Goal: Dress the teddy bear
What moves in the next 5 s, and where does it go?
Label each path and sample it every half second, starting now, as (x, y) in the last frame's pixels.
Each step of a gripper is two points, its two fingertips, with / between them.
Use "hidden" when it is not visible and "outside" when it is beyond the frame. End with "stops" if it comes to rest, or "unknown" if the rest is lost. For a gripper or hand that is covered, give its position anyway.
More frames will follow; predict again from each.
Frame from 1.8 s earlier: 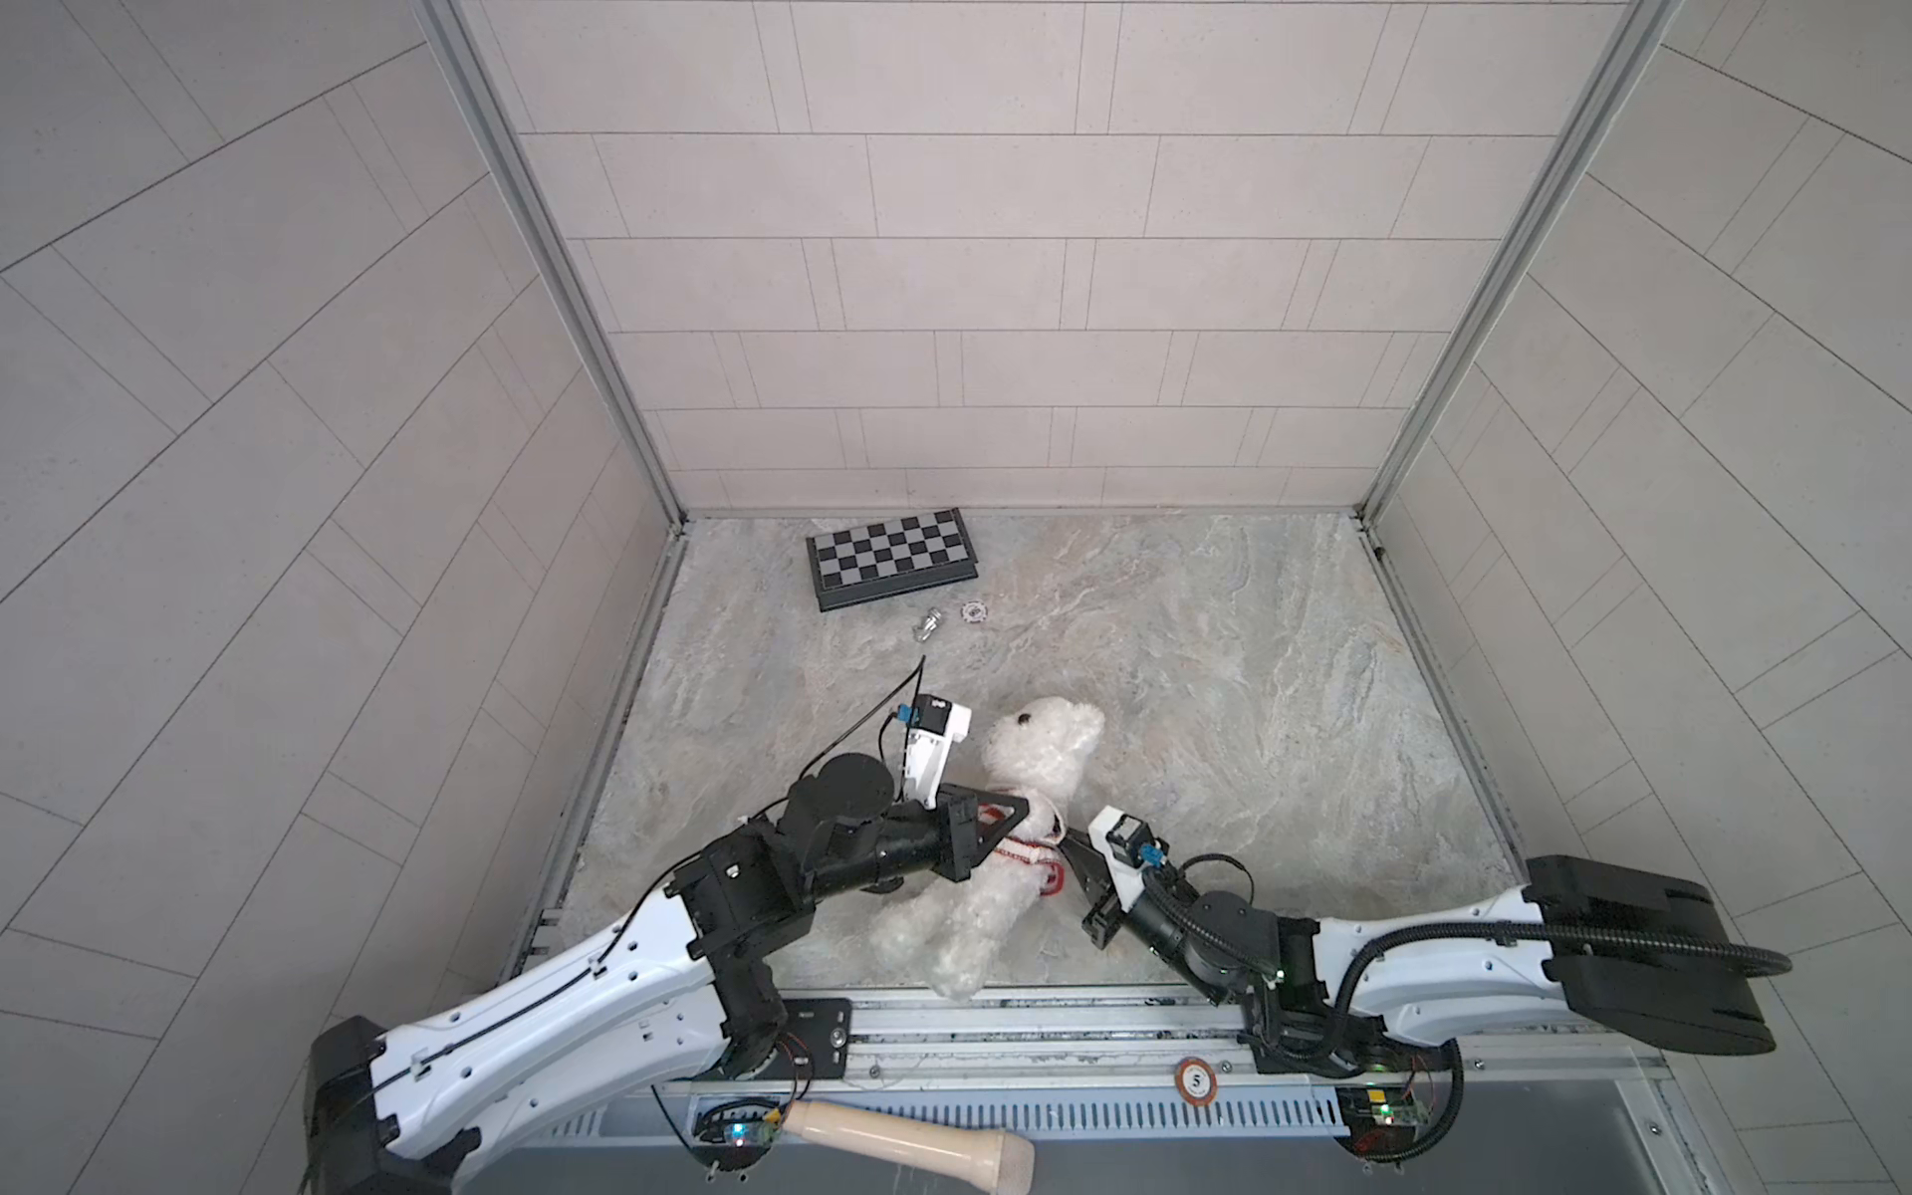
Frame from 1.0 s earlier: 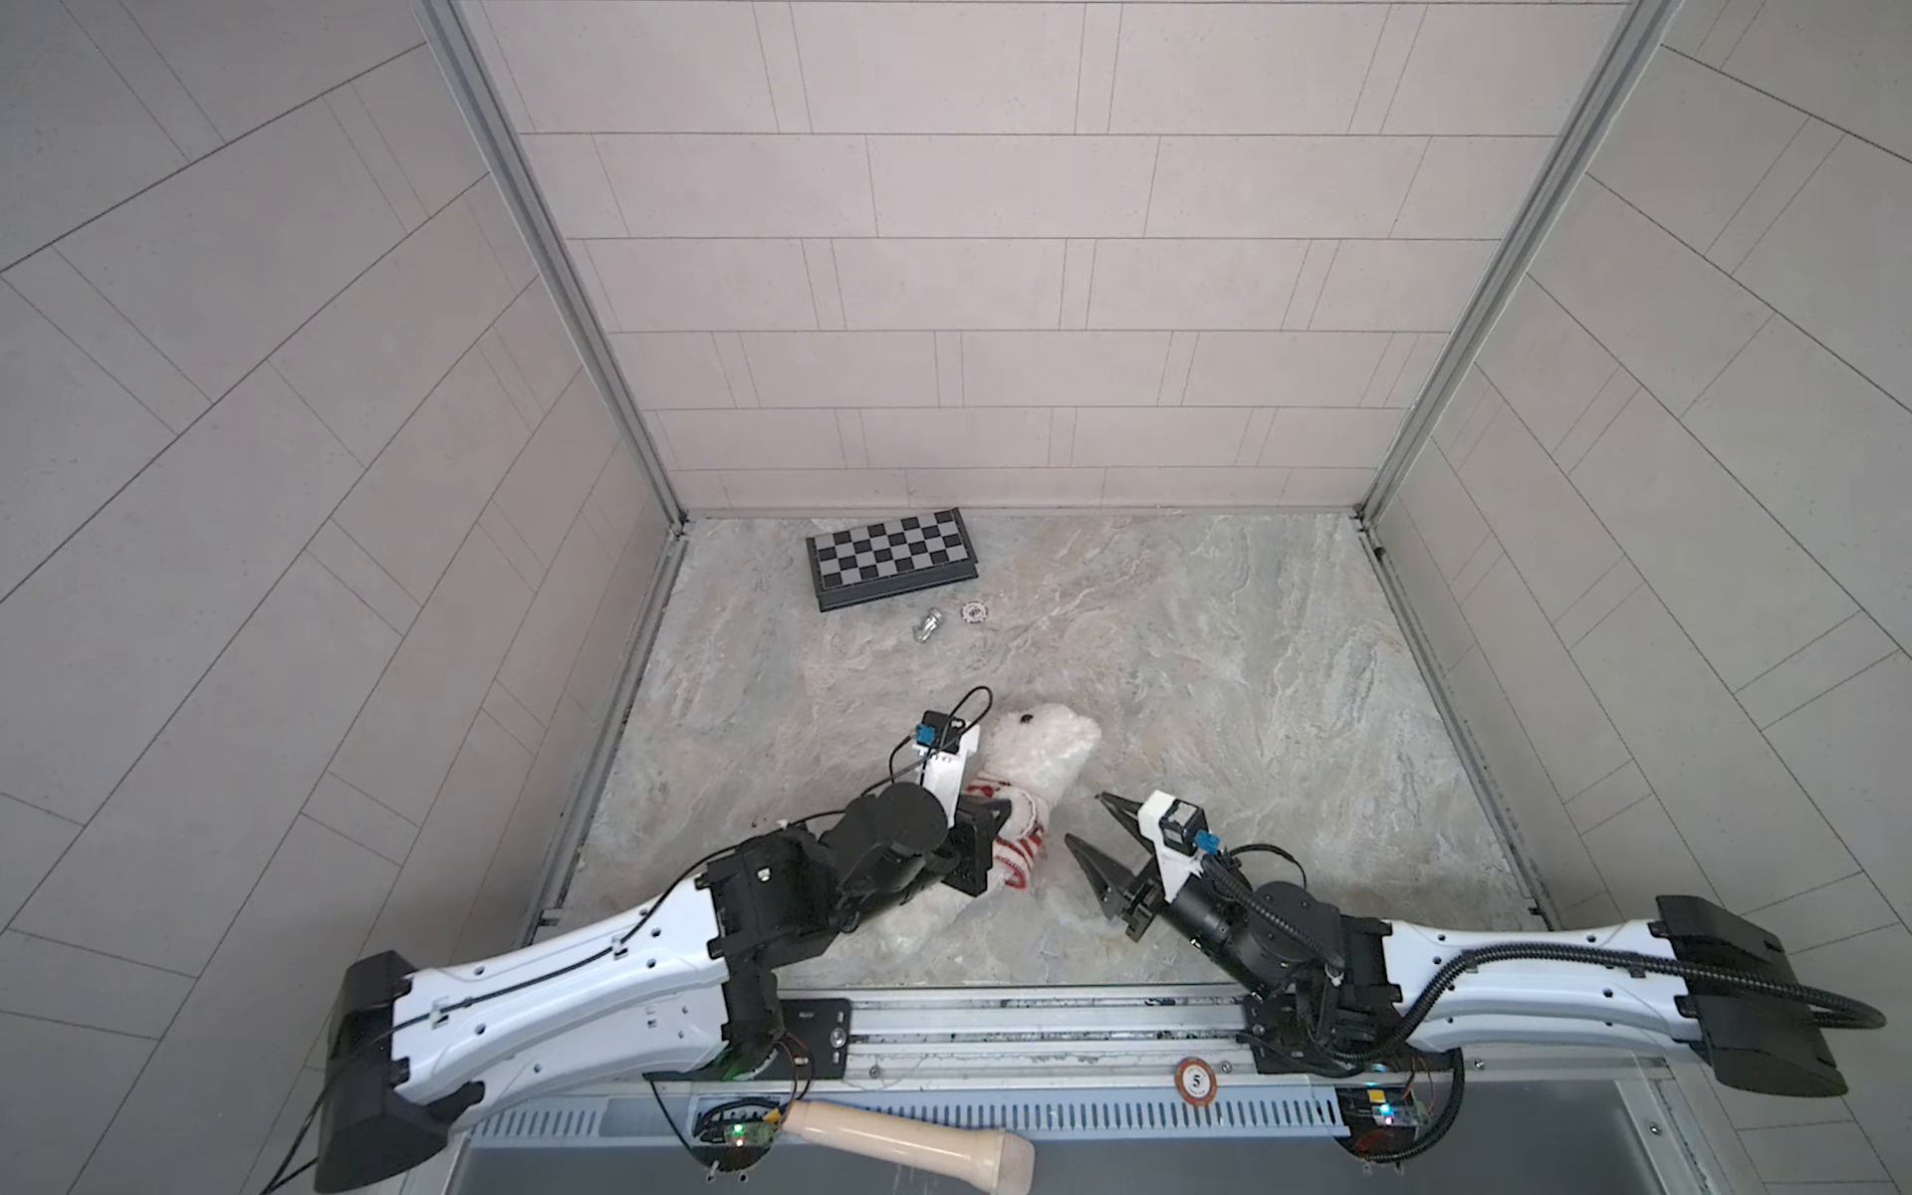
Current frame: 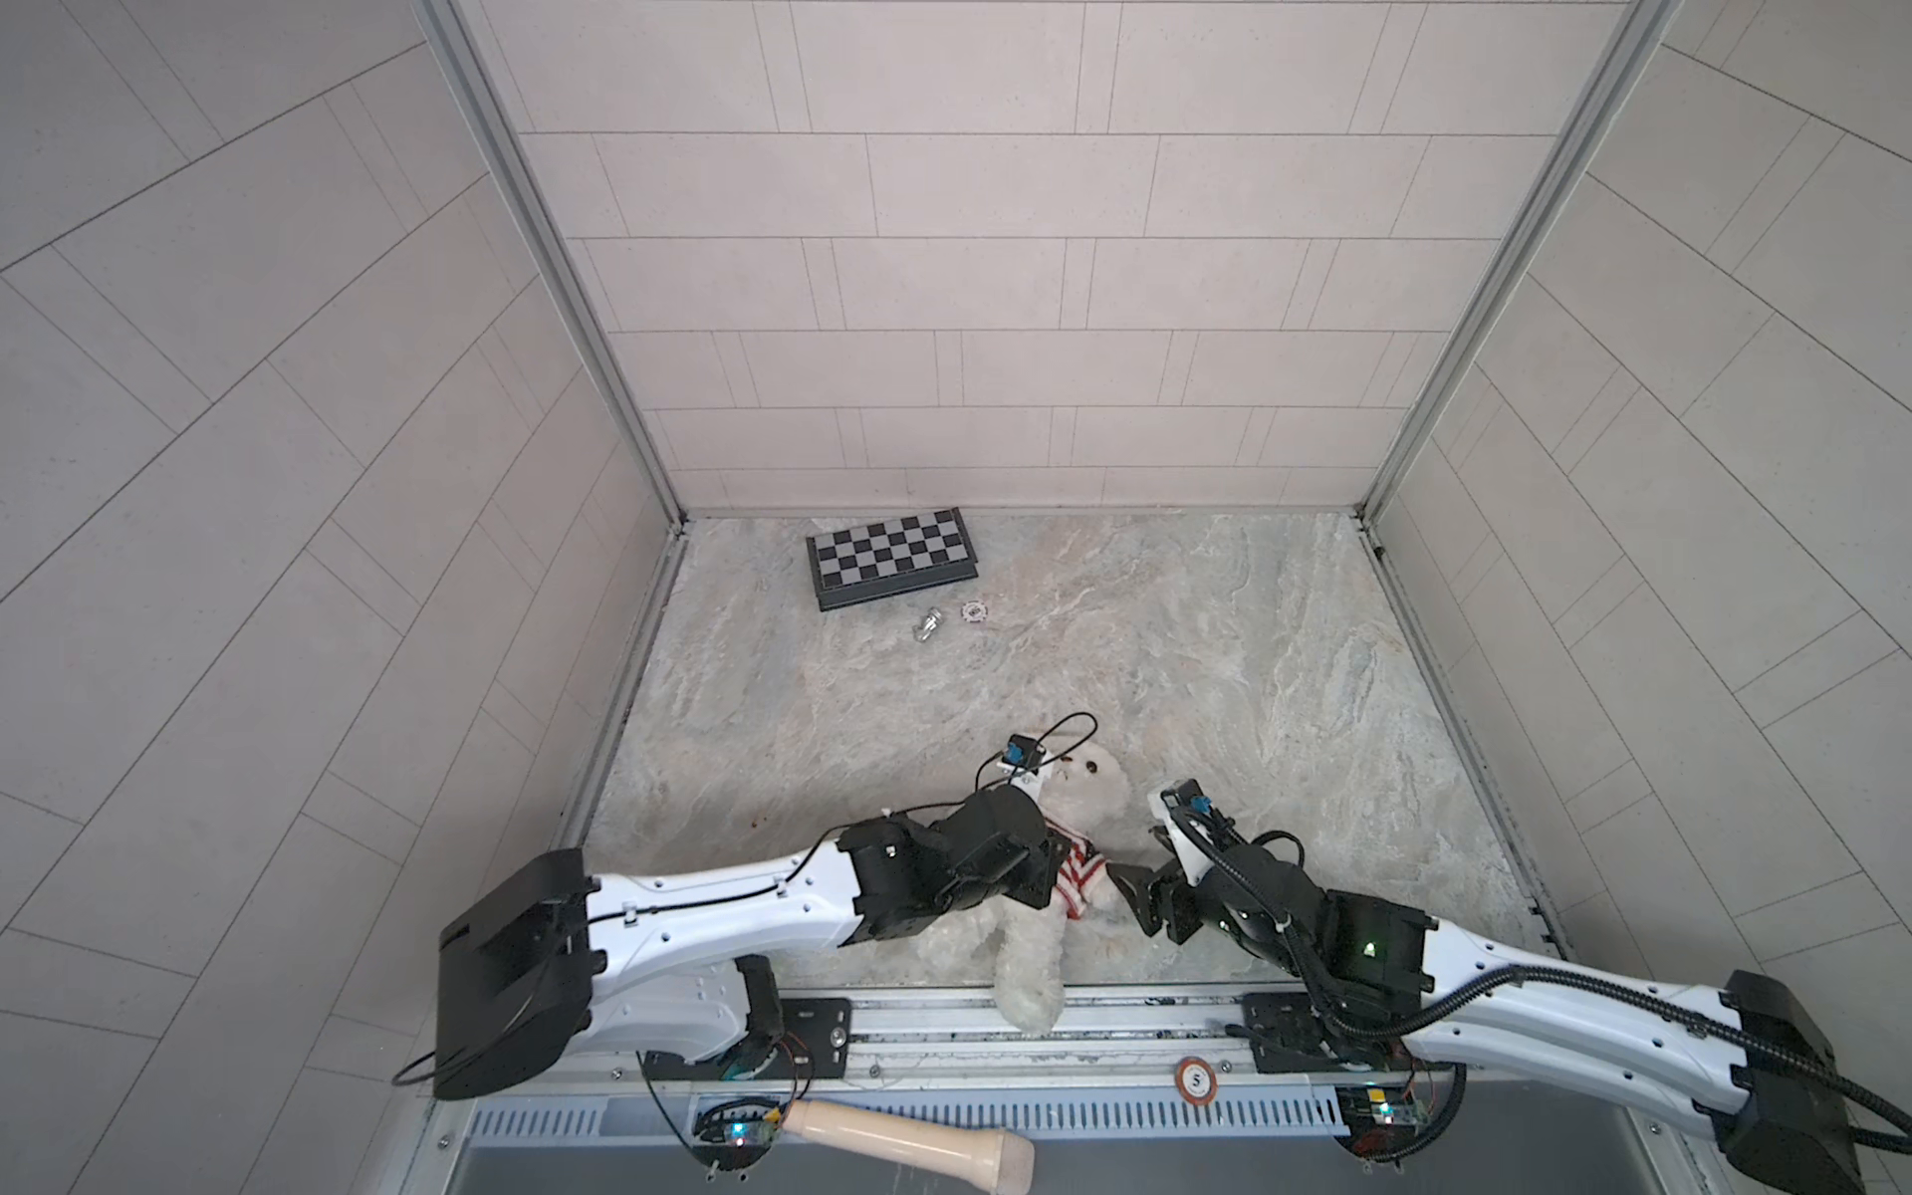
left gripper: (1067, 845)/(1061, 860) (1055, 851)/(1052, 866) (1056, 854)/(1052, 869) (1059, 862)/(1054, 877) (1064, 867)/(1058, 882) (1074, 869)/(1068, 884) (1028, 855)/(1022, 870) (1023, 859)/(1017, 874) (1041, 851)/(1038, 866) (1037, 893)/(1031, 908) (1019, 866)/(1013, 881)

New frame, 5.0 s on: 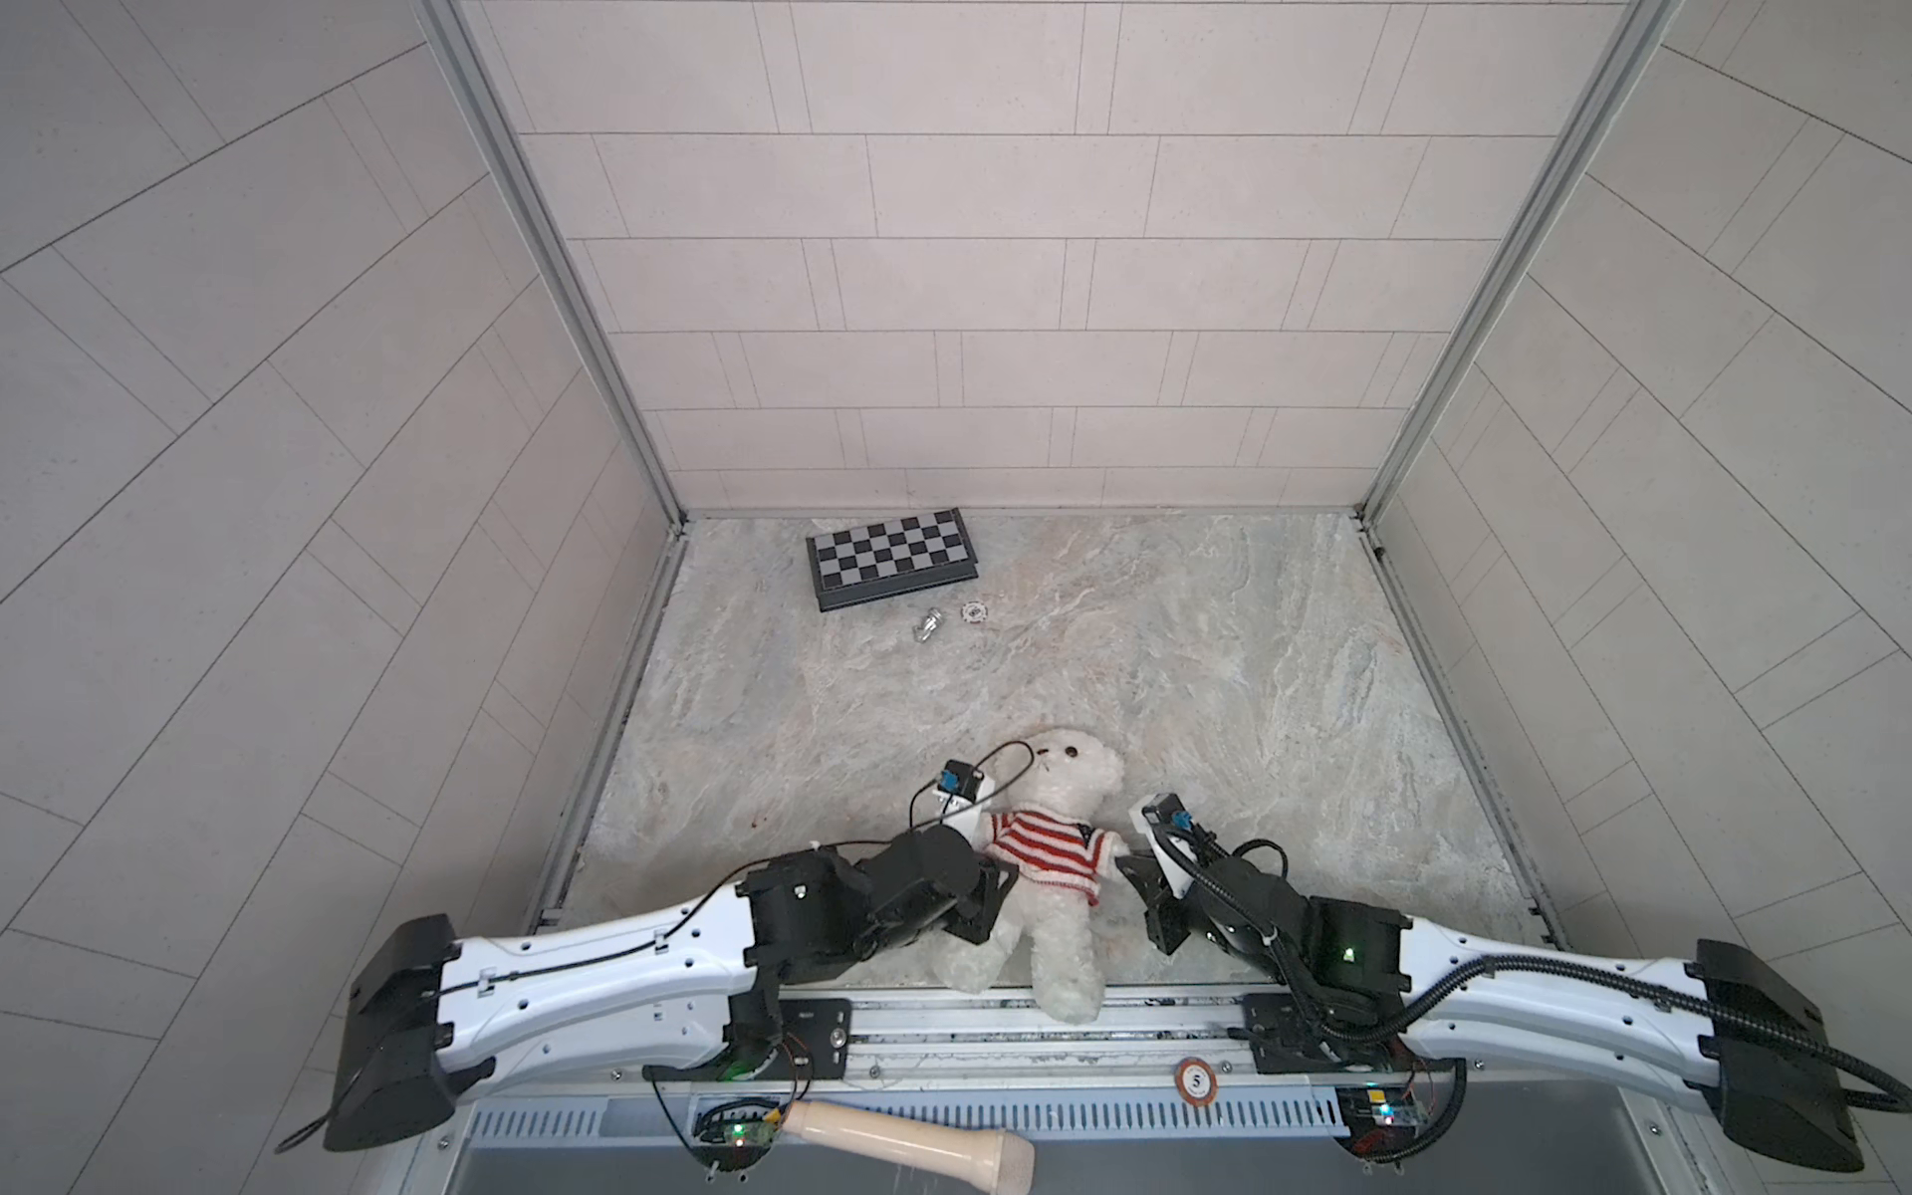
white teddy bear: (1043, 869) (1052, 863) (1058, 862) (1064, 861) (1070, 860) (1063, 858) (1044, 846) (955, 748) (1011, 786) (1039, 795) (1040, 792)
red and white striped sweater: (1049, 851) (1061, 851) (1065, 851) (1068, 851) (1072, 851) (1065, 846) (1044, 834) (956, 745) (1018, 778) (1044, 786) (1043, 783)
left gripper: (1019, 866)/(1013, 881) (1025, 839)/(1022, 854) (1019, 832)/(1016, 847) (1013, 824)/(1010, 840) (1007, 816)/(1004, 834) (1023, 825)/(1022, 837) (999, 811)/(997, 822) (959, 732)/(955, 747) (1031, 747)/(1026, 762) (1053, 755)/(1049, 770) (1046, 756)/(1043, 771)
right gripper: (1114, 860)/(1126, 854) (1120, 857)/(1132, 851) (1126, 858)/(1138, 850) (1132, 859)/(1144, 849) (1138, 860)/(1150, 848) (1129, 856)/(1145, 843) (1115, 852)/(1147, 831) (1123, 836)/(1161, 806) (1119, 832)/(1155, 800) (1074, 820)/(1103, 789) (1040, 799)/(1059, 777)

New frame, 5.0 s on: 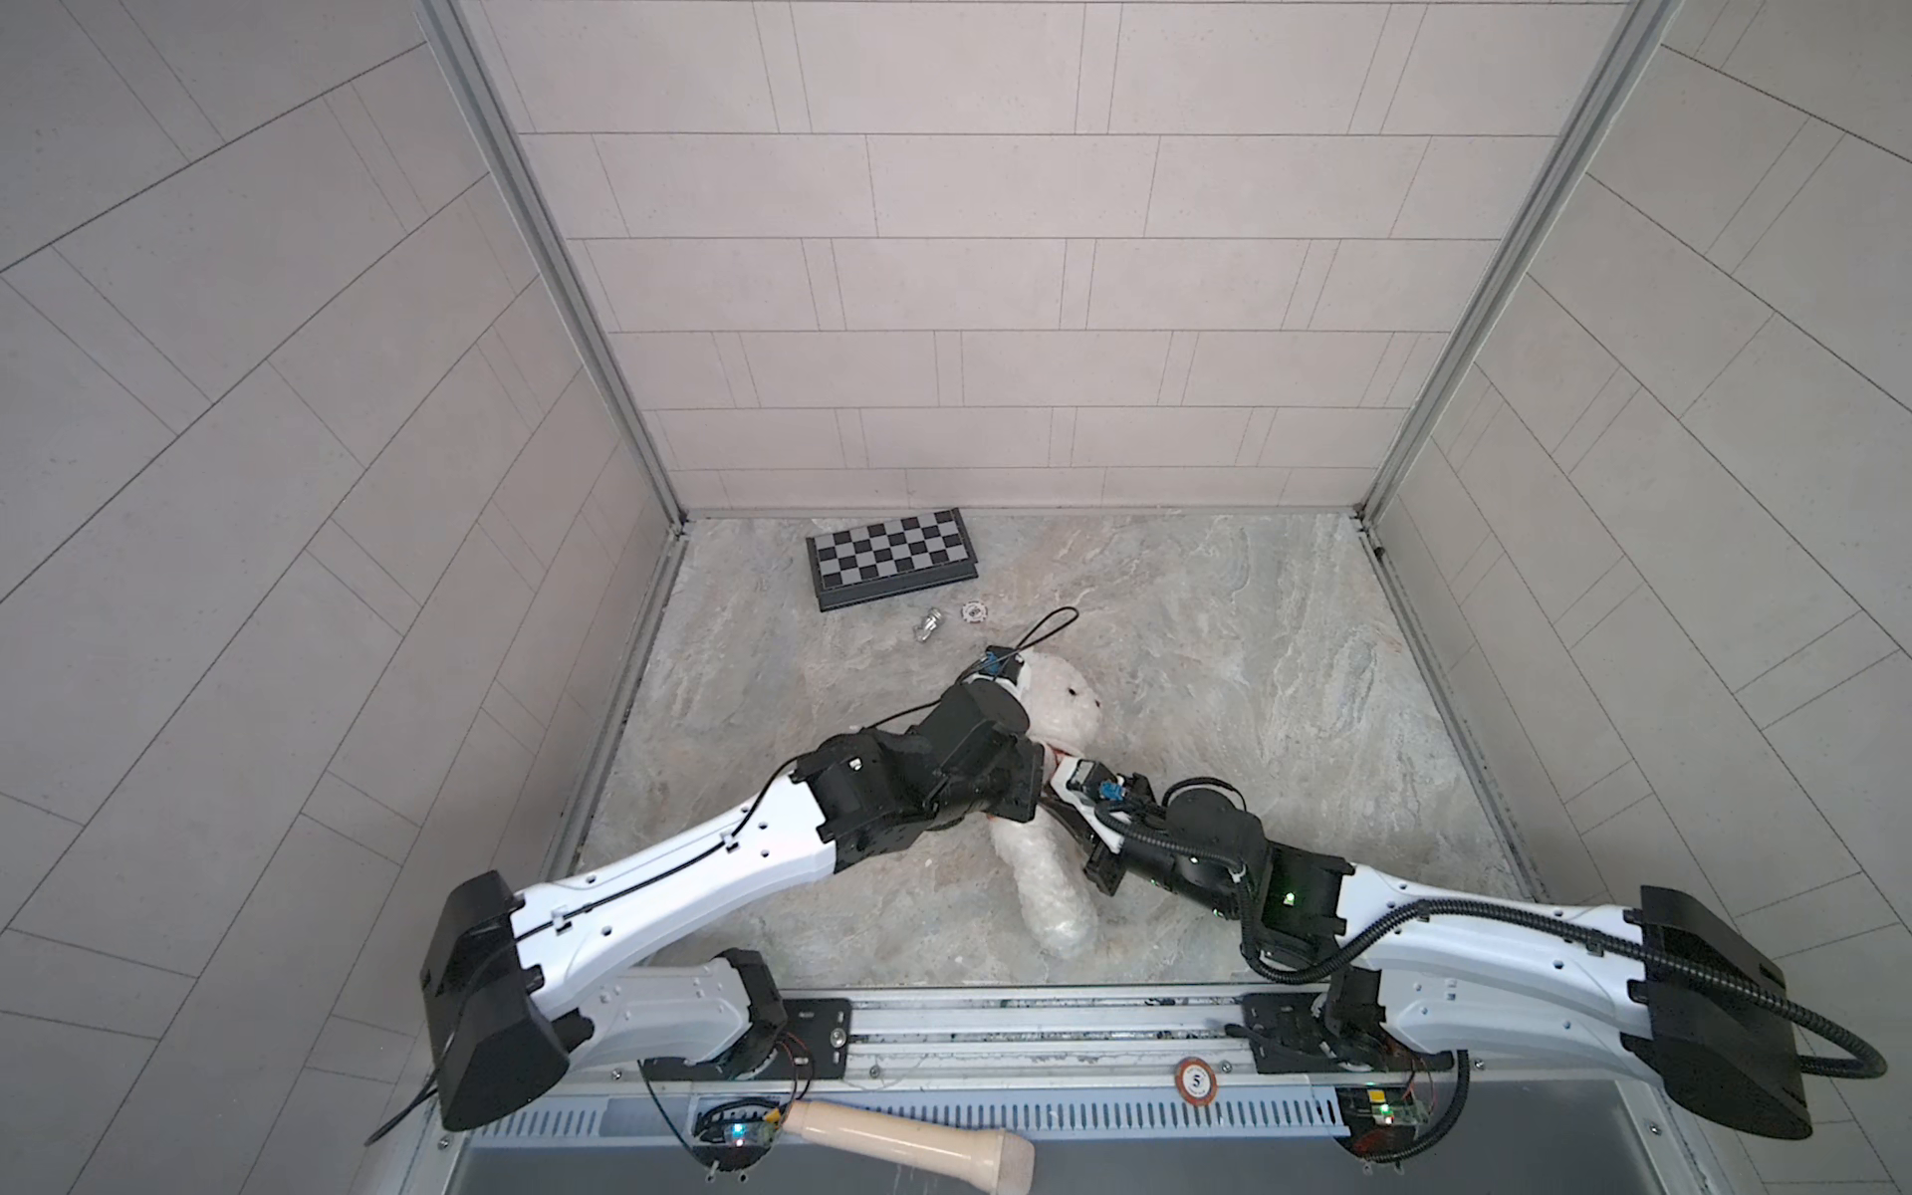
white teddy bear: (1040, 792) (1034, 786) (1032, 786) (1007, 796) (1010, 802) (1021, 805) (1030, 809) (1107, 725) stops
red and white striped sweater: (1043, 783) (1037, 780) (1035, 781) (1010, 793) (1002, 803) (1008, 807) (1012, 809) (1087, 726) (1097, 738) stops
left gripper: (1046, 756)/(1043, 771) (1034, 756)/(1031, 771) (1026, 759)/(1023, 774) (996, 769)/(993, 784) (998, 773)/(995, 788) (1013, 769)/(1011, 785) (1031, 763)/(1031, 783) (1032, 764)/(1038, 779) (1010, 776)/(1031, 816) (1052, 788)/(1073, 836) (1084, 814)/(1105, 862)
right gripper: (1040, 798)/(1058, 777) (1049, 822)/(1067, 801) (1041, 828)/(1062, 806) (1016, 830)/(1045, 796) (993, 818)/(1012, 790) (998, 811)/(1013, 788) (1016, 802)/(1029, 783) (1103, 697)/(1112, 694) (1131, 690)/(1140, 684) (1139, 689)/(1148, 680) (1145, 686)/(1154, 677)

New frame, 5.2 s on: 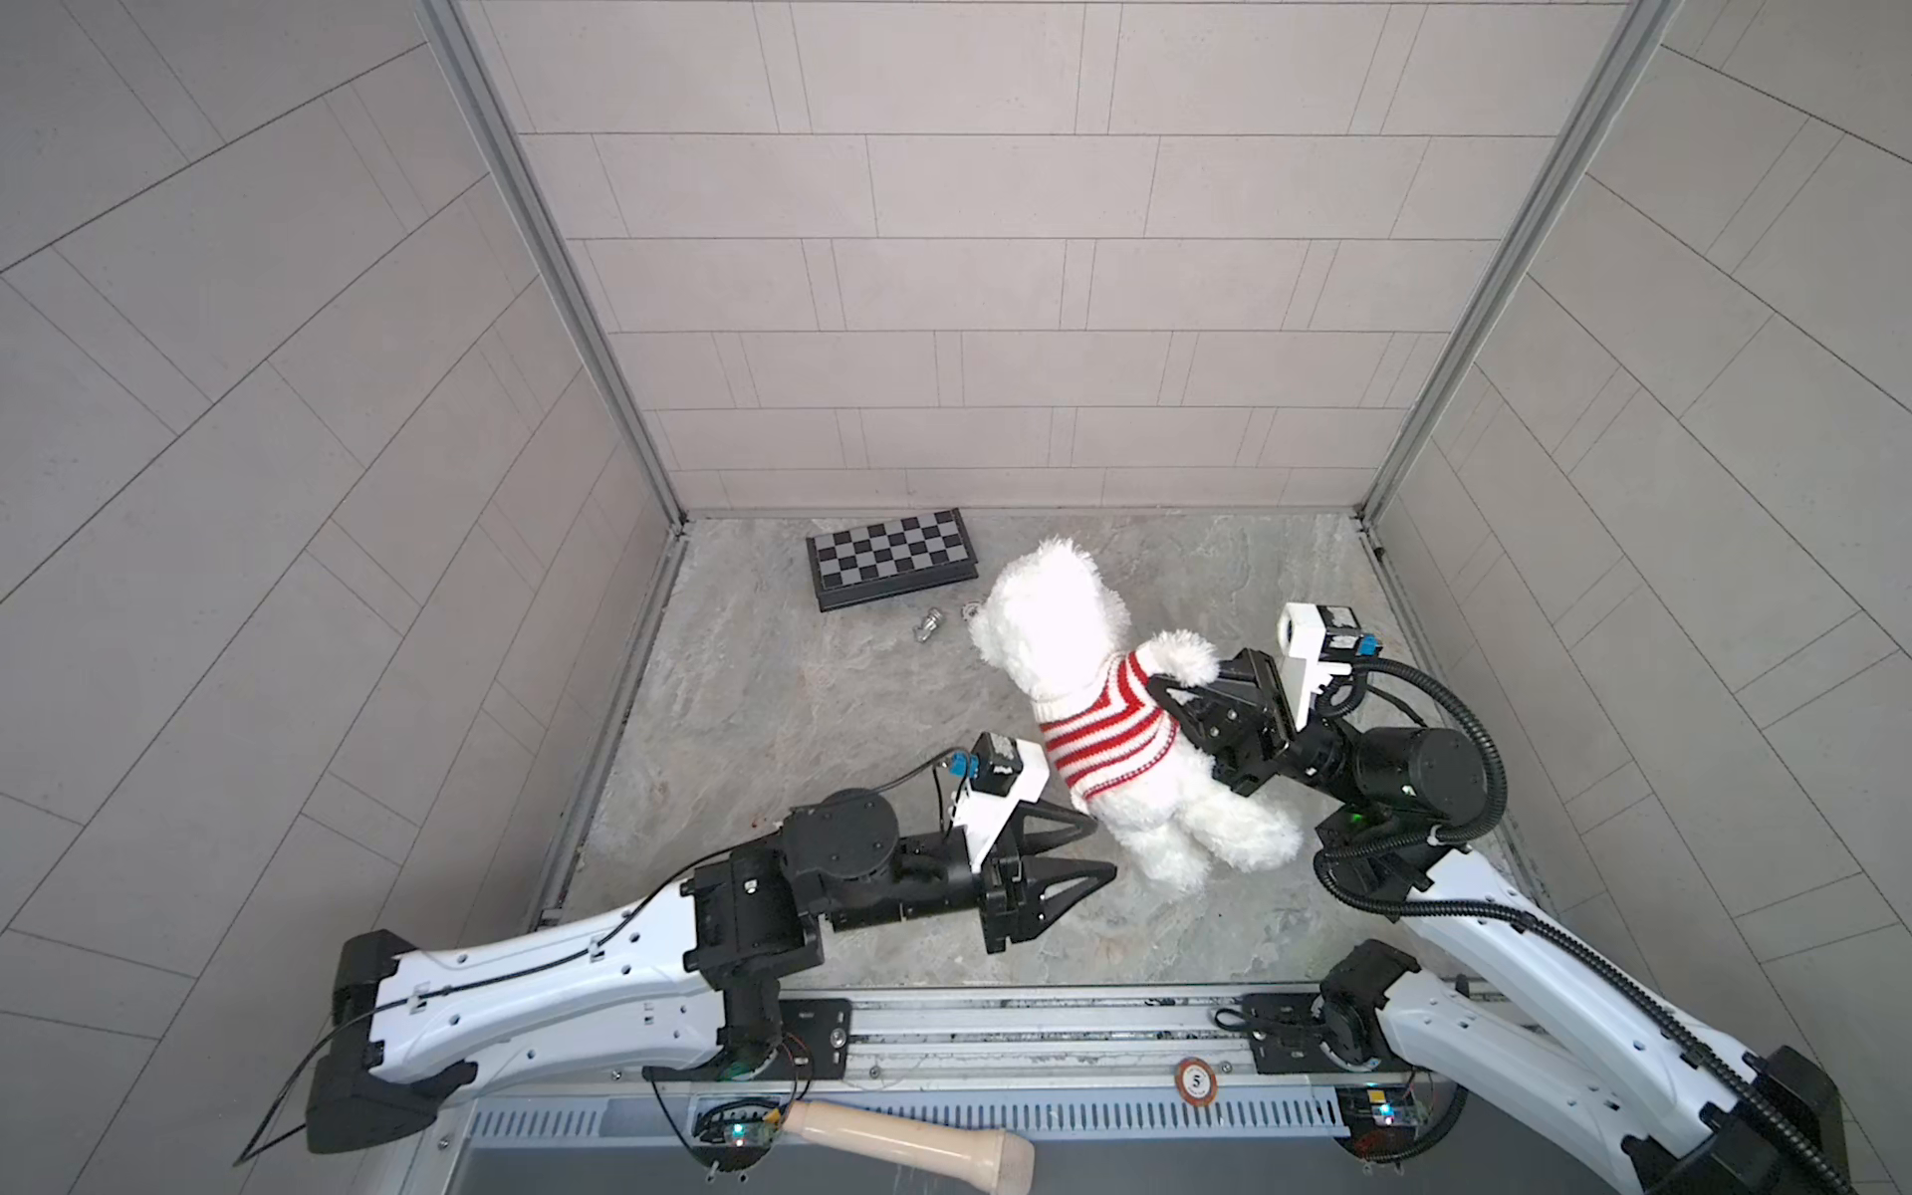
white teddy bear: (1123, 723) (1118, 743) (1114, 771) (1116, 799) (1120, 802) (1093, 779) (1014, 724) (1001, 717) stops
red and white striped sweater: (1108, 732) (1105, 753) (1103, 785) (1104, 818) (1099, 821) (1082, 798) (1030, 754) (1015, 743) stops
left gripper: (1096, 825)/(1117, 872) (1009, 765)/(1048, 808) (938, 708)/(994, 752) (956, 690)/(1016, 747) (985, 695)/(1027, 732) (990, 702)/(998, 711) (960, 684)/(962, 694) (945, 689)/(948, 701) (931, 698)/(937, 710) stops
right gripper: (1147, 684)/(1156, 675) (1139, 702)/(1148, 693) (1129, 730)/(1138, 721) (1118, 760)/(1128, 751) (1111, 765)/(1123, 757) (1119, 745)/(1133, 726) (1117, 746)/(1139, 692) (1063, 770)/(1085, 734) (1036, 762)/(1051, 747) stops

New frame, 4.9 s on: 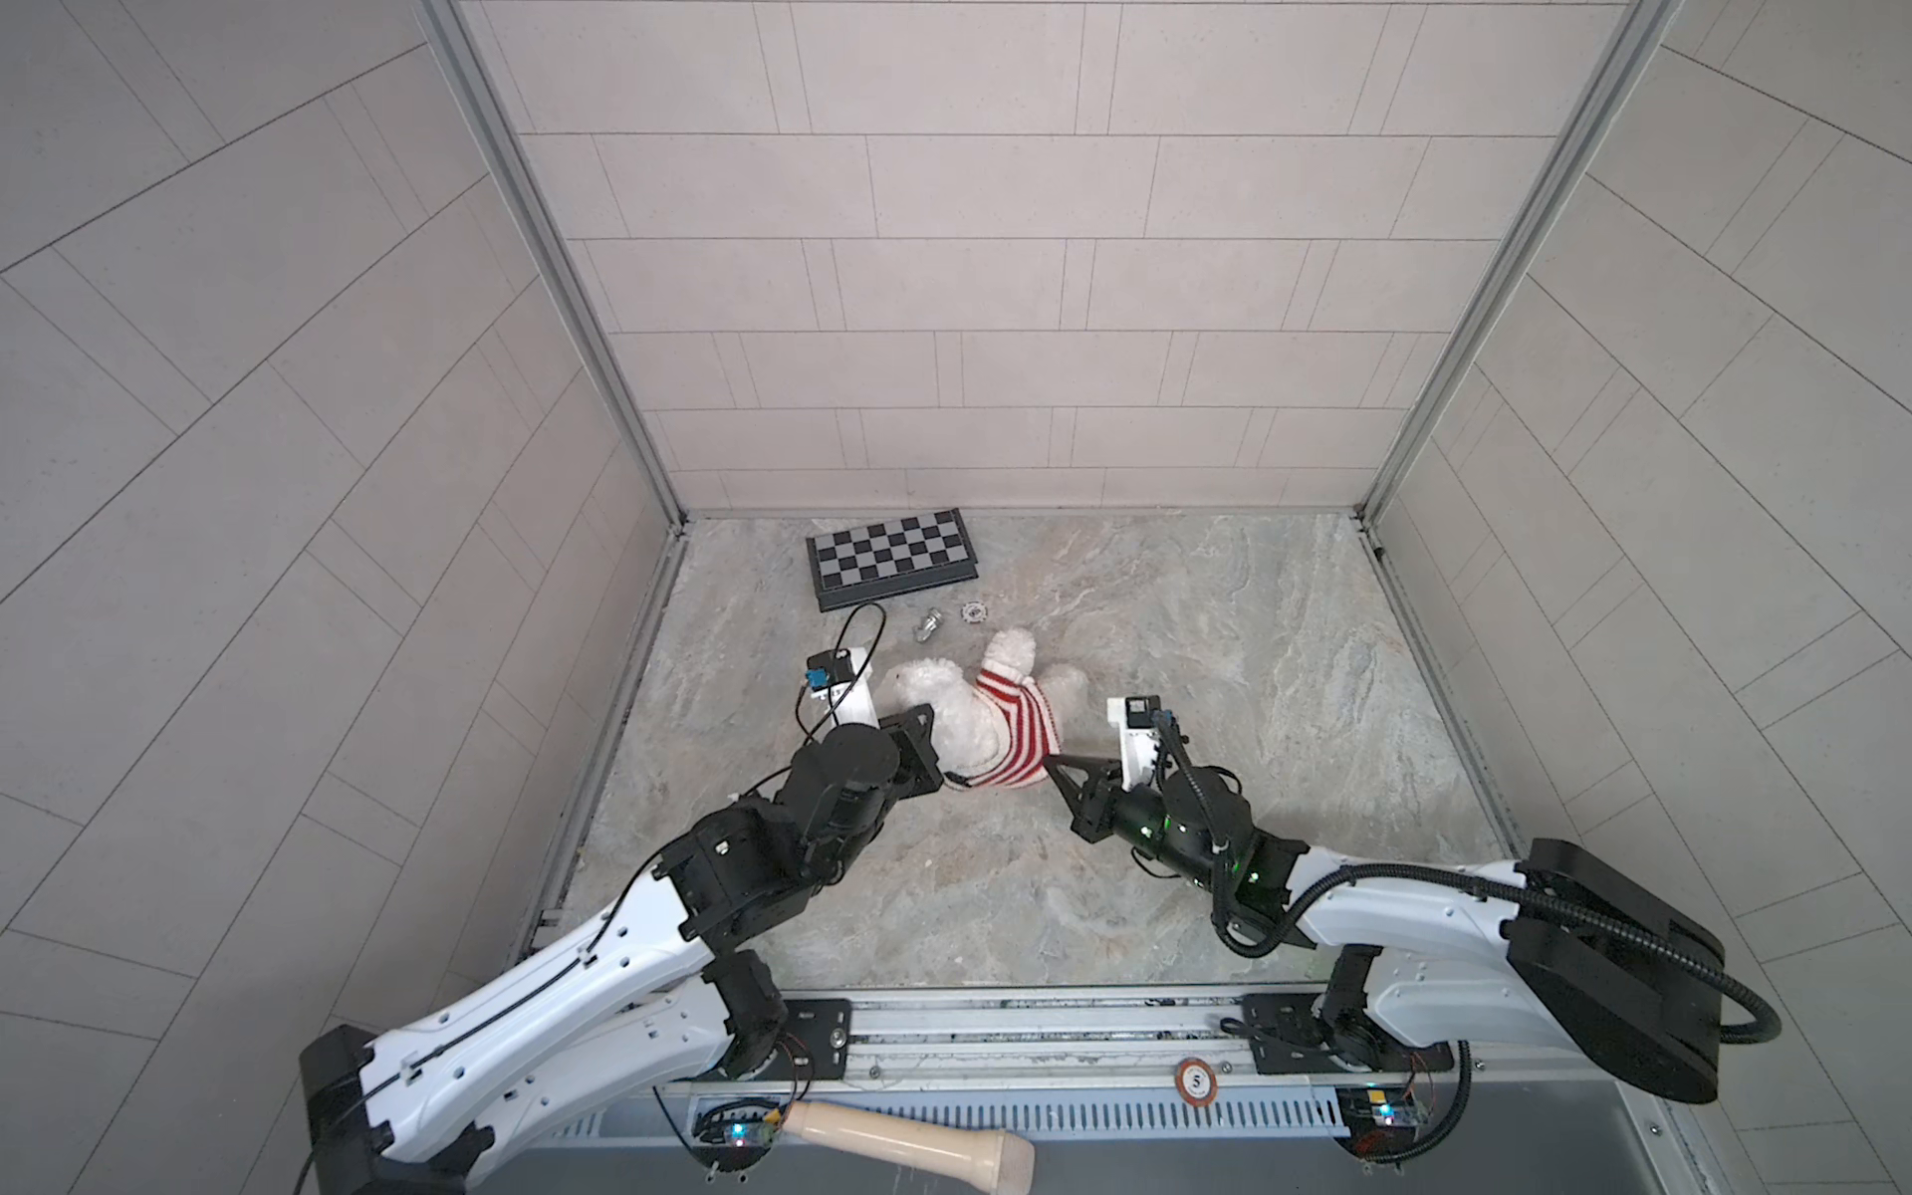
white teddy bear: (989, 714) (999, 728) (1009, 742) (1016, 750) (1019, 748) (1019, 743) (1007, 725) (998, 707) (1016, 701) (1029, 698) (1037, 697)
red and white striped sweater: (1010, 729) (1020, 747) (1030, 766) (1040, 774) (1043, 772) (1044, 765) (1038, 737) (1034, 718) (1049, 706) (1061, 699) (1071, 697)
left gripper: (926, 705)/(932, 714) (941, 714)/(946, 723) (956, 723)/(960, 732) (968, 729)/(968, 738) (970, 724)/(971, 733) (966, 718)/(969, 727) (940, 709)/(946, 718) (926, 698)/(935, 707) (942, 694)/(951, 703) (956, 694)/(965, 703) (967, 694)/(976, 703)
right gripper: (1043, 762)/(1052, 753) (1051, 764)/(1060, 754) (1059, 766)/(1068, 755) (1070, 762)/(1079, 753) (1073, 765)/(1092, 745) (1065, 777)/(1093, 745) (1019, 828)/(1052, 783) (1009, 867)/(1038, 813) (1005, 824)/(1033, 786) (1006, 792)/(1038, 766) (1013, 770)/(1047, 752)

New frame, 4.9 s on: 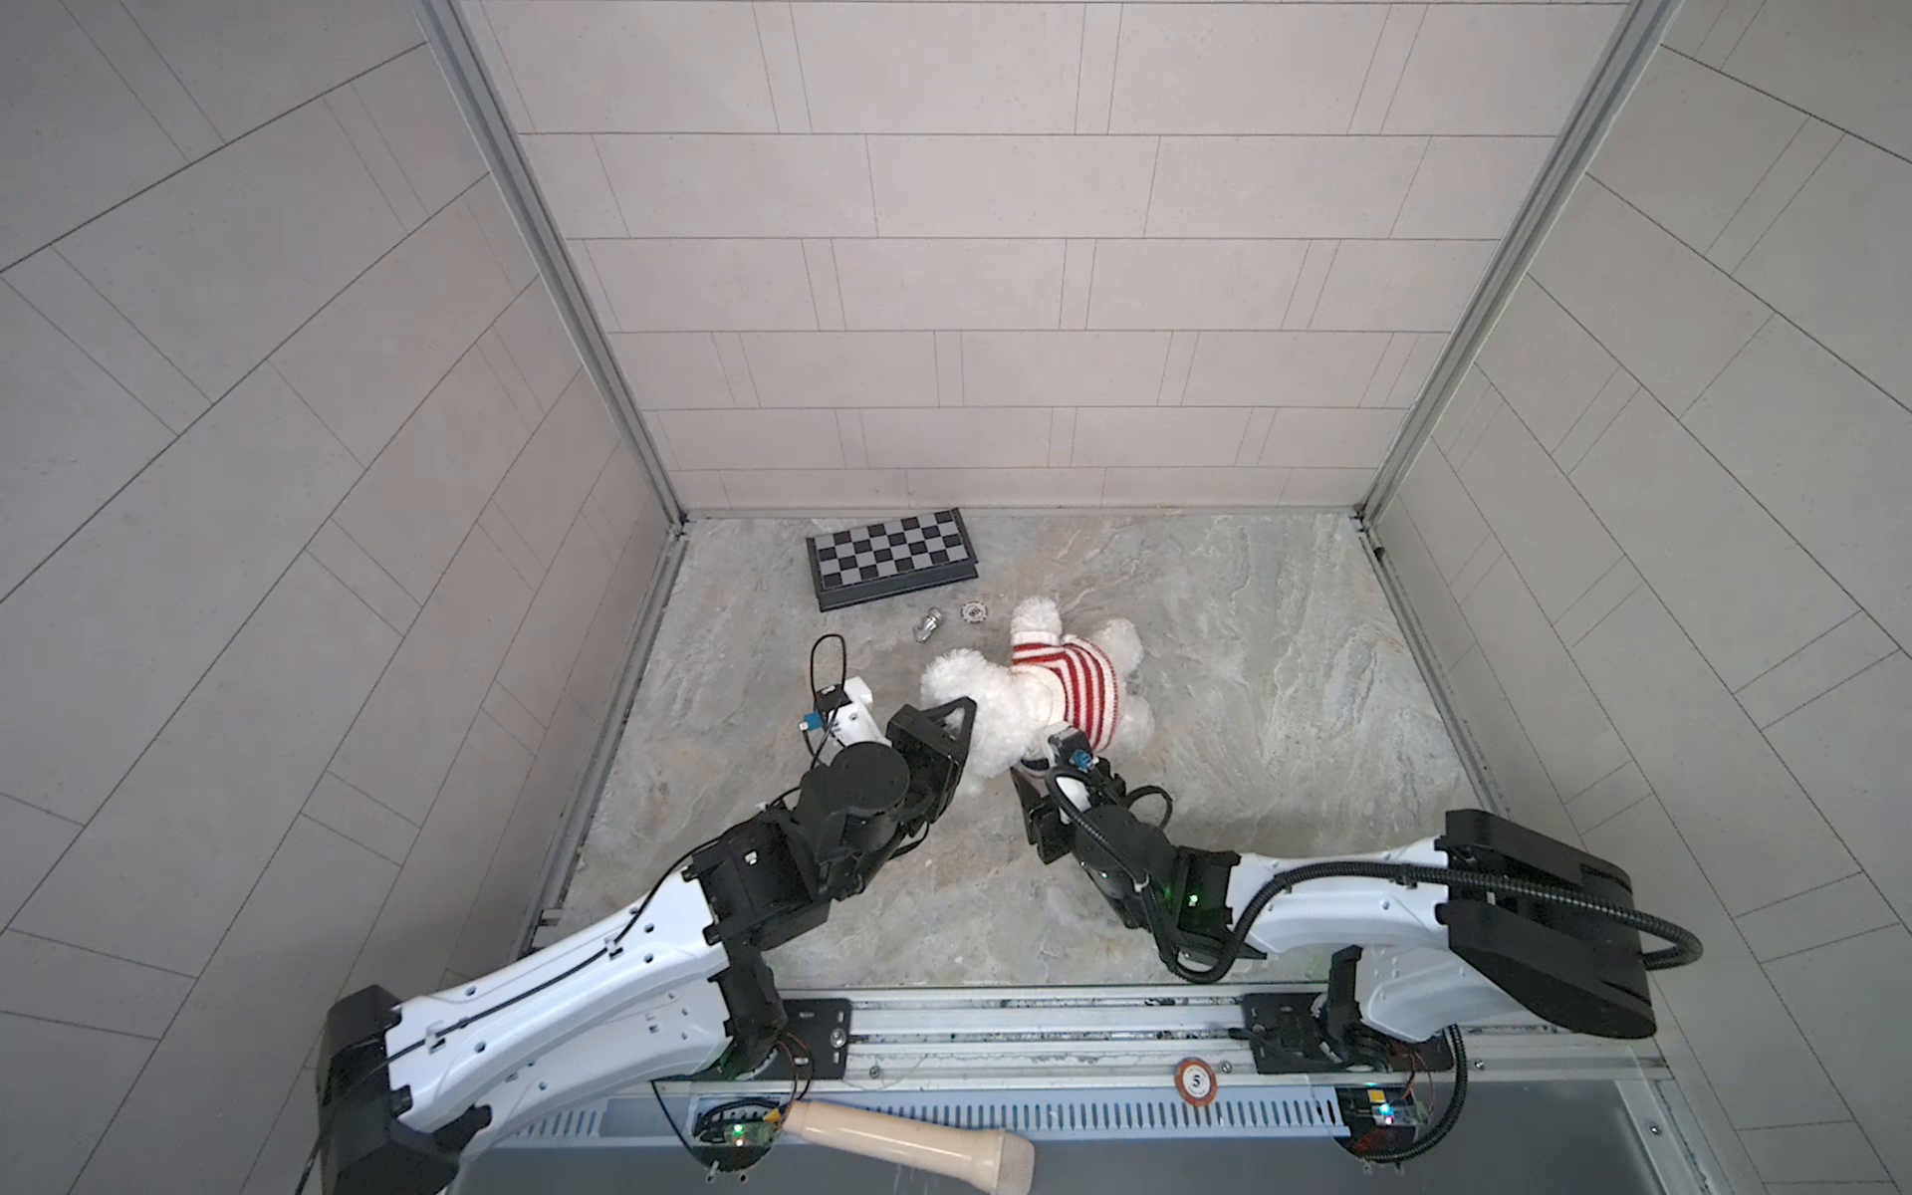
white teddy bear: (1037, 696) (1040, 702) (1079, 684) (1085, 703) (1093, 720) (1084, 744) (1087, 747) (1070, 741) (1058, 738) (1040, 702) (1037, 687)
red and white striped sweater: (1070, 696) (1075, 702) (1111, 714) (1109, 740) (1117, 768) (1114, 795) (1102, 792) (1052, 750) (1007, 732) (1004, 712) (1010, 708)
left gripper: (968, 696)/(977, 705) (965, 684)/(971, 693) (890, 690)/(956, 693) (901, 692)/(967, 732) (947, 702)/(1001, 780) (974, 687)/(1010, 792) (983, 711)/(998, 756) (971, 717)/(977, 726) (968, 711)/(974, 717) (956, 685)/(962, 694) (956, 681)/(962, 690)
right gripper: (1010, 771)/(1046, 753) (1025, 765)/(1055, 747) (1081, 753)/(1090, 744) (1099, 774)/(1105, 765) (1123, 801)/(1129, 792) (1123, 834)/(1129, 822) (1126, 836)/(1132, 825) (1126, 819)/(1138, 798) (1144, 825)/(1165, 744) (1123, 785)/(1149, 737) (1096, 768)/(1114, 714)

